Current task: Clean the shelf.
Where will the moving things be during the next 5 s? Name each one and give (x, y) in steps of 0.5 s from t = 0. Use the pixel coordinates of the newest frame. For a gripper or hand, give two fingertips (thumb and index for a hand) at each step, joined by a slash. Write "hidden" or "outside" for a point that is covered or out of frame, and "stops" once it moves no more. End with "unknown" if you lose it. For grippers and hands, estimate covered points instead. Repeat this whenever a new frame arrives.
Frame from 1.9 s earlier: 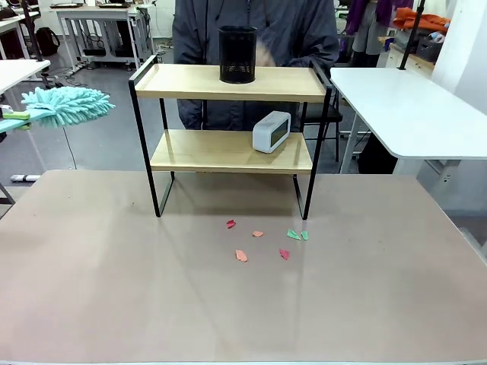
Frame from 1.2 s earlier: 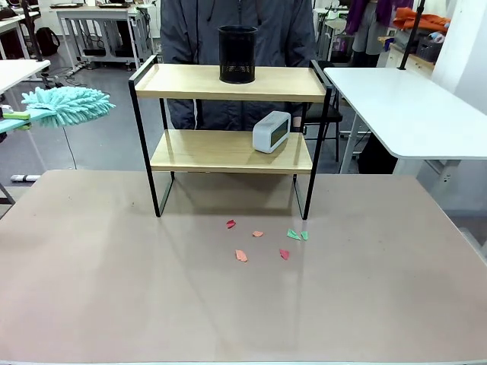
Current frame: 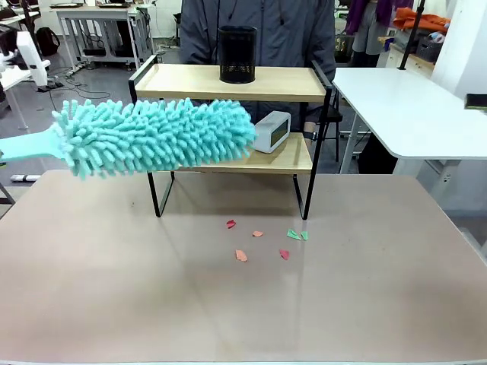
turquoise microfiber duster: (126, 140) (118, 141) (148, 259) (141, 218) (167, 219) (175, 214) (172, 207) (177, 203) (182, 204) (185, 204) (188, 206)
human hand: (304, 149)/(306, 159) (308, 155)/(310, 165) (309, 158)/(310, 168) (311, 160)/(313, 171) stops
robot's left gripper: outside outside outside outside (1, 191)/(10, 196) (11, 186)/(19, 191) (6, 180)/(15, 185) (14, 178)/(22, 183) (18, 178)/(26, 182) (12, 164)/(42, 184) (5, 143)/(57, 179)
robot's right gripper: (467, 102)/outside (472, 100)/outside (388, 106)/(399, 68) (301, 176)/(301, 152) (276, 212)/(278, 191) (274, 224)/(278, 205) (275, 227)/(278, 210) (274, 233)/(275, 223) (271, 232)/(271, 229) stops

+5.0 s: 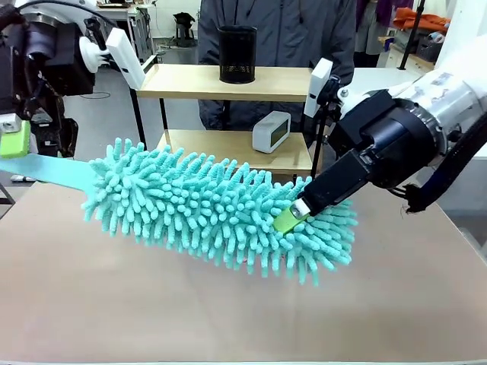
turquoise microfiber duster: (188, 206) (229, 174) (322, 100) (423, 32) (455, 66) (454, 126) (450, 136) (446, 133) (443, 131) (430, 120) (380, 76)
human hand: (312, 160)/(314, 172) (311, 160)/(313, 172) (311, 160)/(312, 172) (314, 159)/(315, 170) (325, 150)/(320, 157) (336, 134)/(333, 142) (367, 122)/(376, 136) (378, 115)/(379, 126) (388, 108)/(382, 116) (390, 99)/(377, 105) (355, 81)/(343, 89)
robot's left gripper: (5, 143)/(57, 179) (68, 95)/(87, 129) outside/(28, 64) (8, 39)/(31, 84) stops
robot's right gripper: (273, 232)/(273, 229) (297, 209)/(299, 205) (382, 130)/(387, 123) (469, 41)/(478, 30) outside (481, 147)/(483, 139) (476, 151)/(478, 143) (473, 151)/(475, 143) (471, 161)/(477, 132) (477, 166)/outside outside

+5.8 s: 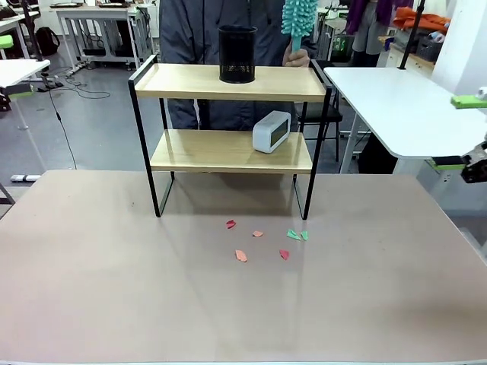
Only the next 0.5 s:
robot's right gripper: (433, 163)/(451, 106) (453, 163)/(476, 103)

